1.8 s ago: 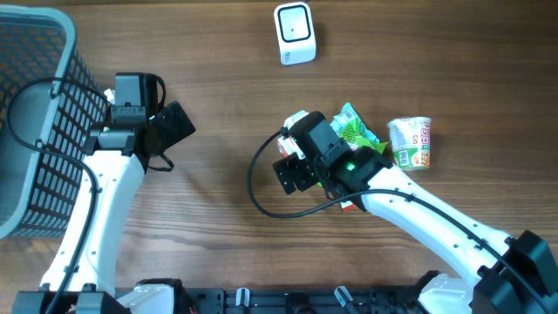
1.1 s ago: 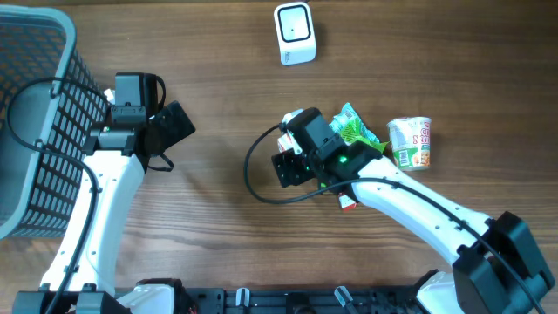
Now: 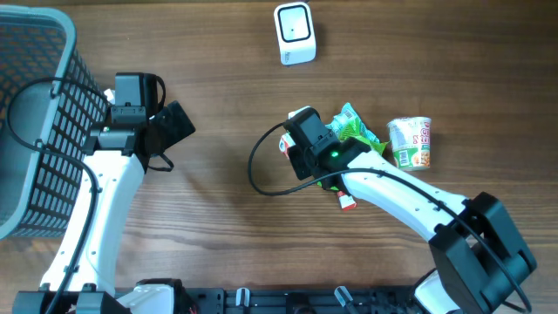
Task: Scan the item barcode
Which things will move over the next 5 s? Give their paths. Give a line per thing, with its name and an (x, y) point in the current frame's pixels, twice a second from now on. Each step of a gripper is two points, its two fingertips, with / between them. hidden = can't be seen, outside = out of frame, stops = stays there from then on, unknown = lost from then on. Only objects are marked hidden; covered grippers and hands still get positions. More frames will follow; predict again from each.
small red and white packet: (294, 145) (302, 141) (303, 141) (302, 142) (303, 142) (309, 139) (315, 136) (319, 125) (314, 80) (308, 35) (305, 9)
right gripper: (292, 155)/(309, 140) (300, 152)/(314, 135) (312, 147)/(313, 131) (310, 147)/(311, 132) (312, 146)/(312, 133) (318, 141)/(319, 131) (324, 136)/(325, 130) (326, 124)/(328, 119) (315, 79)/(323, 76) (303, 35)/(317, 32) (301, 13)/(318, 9)

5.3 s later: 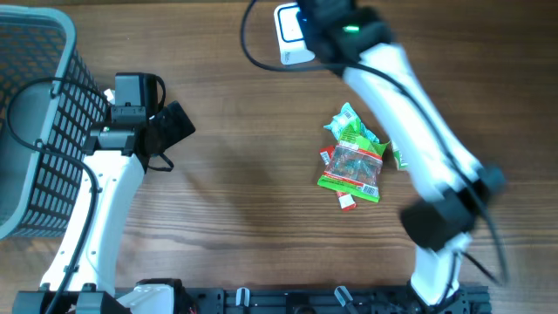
small red and white packet: hidden (351, 159) (352, 189) stops
left gripper: (176, 103)/(194, 130) (176, 103)/(194, 130) (176, 103)/(194, 130) (176, 103)/(194, 130) (176, 103)/(194, 130) (176, 103)/(194, 130) (176, 103)/(194, 130) (176, 102)/(194, 130) (149, 144)/(177, 153) (92, 216)/(142, 193) (92, 164)/(145, 164)
right gripper: (307, 19)/(324, 14) (342, 157)/(364, 153) (337, 127)/(380, 126) (345, 80)/(384, 83) (416, 97)/(462, 100) (462, 160)/(524, 155) (402, 160)/(456, 156) (390, 160)/(442, 156) stops

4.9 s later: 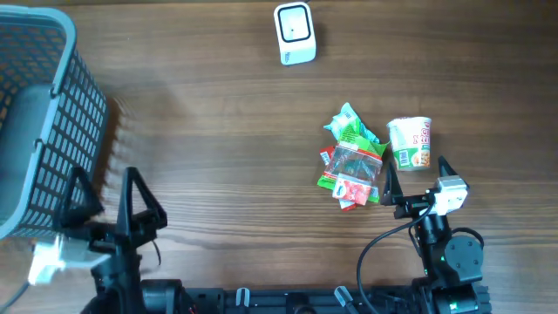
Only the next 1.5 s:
left gripper: (77, 167)/(132, 167) (138, 158)/(186, 156) (148, 167)/(195, 162) (148, 167)/(195, 162)

